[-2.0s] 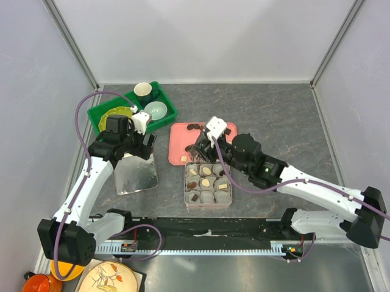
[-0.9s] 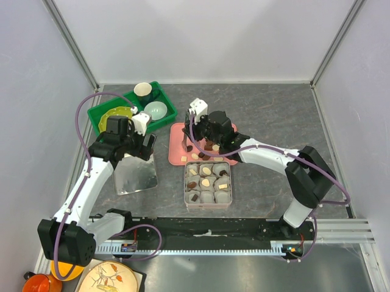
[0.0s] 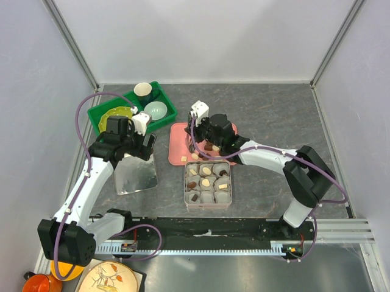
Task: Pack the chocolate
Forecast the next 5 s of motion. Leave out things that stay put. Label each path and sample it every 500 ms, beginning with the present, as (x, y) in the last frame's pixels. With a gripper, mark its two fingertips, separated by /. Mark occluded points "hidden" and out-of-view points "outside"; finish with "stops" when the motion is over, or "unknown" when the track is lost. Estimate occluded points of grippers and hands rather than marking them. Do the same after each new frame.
metal tongs: (192, 133) (209, 127) (211, 161) (208, 178) (206, 171) (202, 140) (202, 120) (202, 109) (201, 110) (203, 115) (207, 119)
dark oval chocolate: (192, 148) (203, 144) (208, 179) (208, 197) stops
dark round chocolate: (190, 127) (190, 127) (190, 127) (190, 127) (190, 127) (190, 127) (190, 127) (190, 127) (189, 127) (183, 130) (183, 130)
dark round chocolate: hidden (196, 127) (196, 127) (196, 127) (196, 127) (196, 127) (196, 127) (196, 127) (195, 127) (188, 127) (188, 127)
robot's right gripper: (186, 129)/(189, 126) (200, 122)/(204, 118) (202, 166)/(204, 161) (199, 177)/(202, 171) (200, 171)/(203, 165) (193, 133)/(196, 129) (192, 107)/(196, 104) (199, 105)/(206, 100) (198, 107)/(204, 102) (199, 115)/(205, 110) (203, 115)/(206, 113)

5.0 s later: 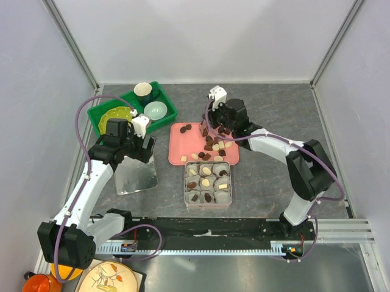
metal tongs: (207, 118) (213, 137) (222, 161) (229, 176) (235, 166) (260, 151) (264, 155) (262, 150) (262, 148) stops
brown rectangular chocolate: (204, 132) (206, 151) (216, 178) (224, 197) stops
robot's left gripper: (133, 144)/(151, 153) (133, 144)/(151, 153) (133, 144)/(151, 153) (133, 144)/(151, 153) (133, 146)/(151, 154) (133, 149)/(151, 158) (134, 149)/(152, 158) (137, 153)/(153, 162) (140, 155)/(155, 164) (145, 158)/(157, 166) (150, 162)/(158, 168)
robot's right gripper: (203, 115)/(206, 113) (210, 135)/(213, 132) (221, 170)/(224, 167) (221, 176)/(225, 171) (225, 169)/(230, 165) (258, 138)/(266, 137) (257, 151)/(265, 150) (251, 140)/(264, 139) (252, 139)/(270, 137) (262, 110)/(278, 112) (257, 111)/(273, 112)

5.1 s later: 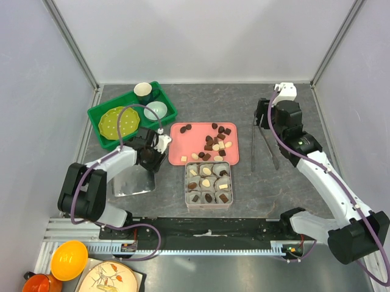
pink tin lid with rabbit picture: (133, 175) (134, 176) (137, 173) (139, 173) (139, 173) (141, 171) (142, 169) (140, 166) (145, 164) (155, 161) (159, 161)
robot's left gripper: (151, 165)/(158, 171) (153, 176)/(155, 178) (157, 180)/(157, 181) (151, 176)/(157, 183) (154, 180)/(157, 183) (156, 181)/(156, 181) (152, 181)/(152, 181) (148, 175)/(148, 175) (150, 177)/(150, 177) (157, 171)/(157, 171) (159, 173)/(159, 173)
robot's right gripper: (256, 111)/(272, 112) (252, 114)/(268, 114) (245, 116)/(261, 114) (230, 124)/(244, 118) (228, 125)/(242, 119) (227, 125)/(241, 119) (224, 129)/(236, 121) (203, 164)/(208, 145) (185, 174)/(185, 155) (172, 177)/(170, 158) (171, 176)/(168, 162)

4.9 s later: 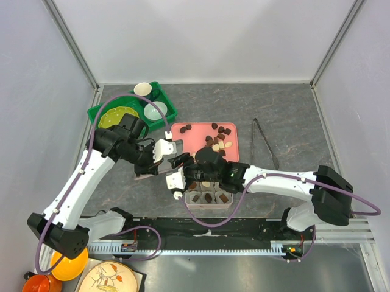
pink tin lid with rabbit picture: (158, 161) (159, 163) (162, 160) (169, 155) (197, 169) (204, 179) (206, 182) (207, 182) (207, 180) (207, 176) (208, 173)
robot's left gripper: (158, 173)/(158, 173) (158, 174)/(158, 174) (144, 141)/(151, 155) (125, 113)/(145, 129) (136, 124)/(153, 141) (142, 135)/(157, 151) (152, 153)/(163, 169) (162, 172)/(168, 187) (168, 180)/(171, 195) (175, 182)/(177, 195) (178, 180)/(180, 193)
robot's right gripper: (171, 176)/(168, 161) (170, 170)/(169, 167) (173, 167)/(172, 165) (185, 159)/(186, 156) (212, 172)/(213, 171) (218, 168)/(218, 168) (223, 173)/(224, 174) (223, 174)/(228, 176) (222, 171)/(228, 174) (223, 170)/(231, 173) (236, 165)/(241, 166)

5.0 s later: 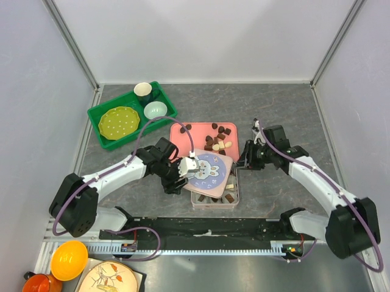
robot's left gripper: (178, 180)/(180, 193) (179, 182)/(180, 193) (178, 184)/(179, 196) (180, 186)/(180, 198) (183, 191)/(183, 203) (181, 190)/(181, 200) (181, 179)/(182, 192) (179, 180)/(180, 193) (178, 179)/(179, 191) stops
robot's right gripper: (234, 166)/(239, 167) (246, 173)/(250, 174) (241, 177)/(244, 178) (237, 176)/(240, 177) (236, 176)/(239, 177) (241, 155)/(244, 156) (199, 126)/(202, 125) (191, 142)/(193, 141) (187, 150)/(189, 150) (188, 153)/(190, 152) (193, 157)/(195, 156)

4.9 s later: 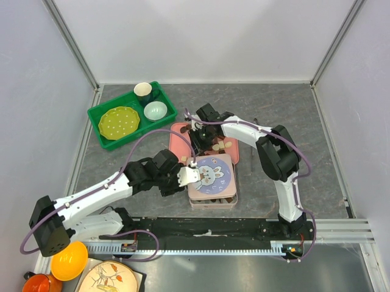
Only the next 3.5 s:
robot's left gripper: (175, 178)/(177, 190) (177, 177)/(180, 188) (180, 175)/(183, 185) (181, 175)/(184, 186) (183, 174)/(186, 184) (182, 174)/(184, 184) (167, 147)/(177, 166) (149, 141)/(164, 155)
robot's right gripper: (192, 157)/(194, 156) (197, 161)/(199, 160) (214, 152)/(214, 152) (245, 165)/(245, 165) (233, 176)/(233, 176) (237, 175)/(237, 175) (248, 150)/(269, 153) (249, 136)/(270, 138)

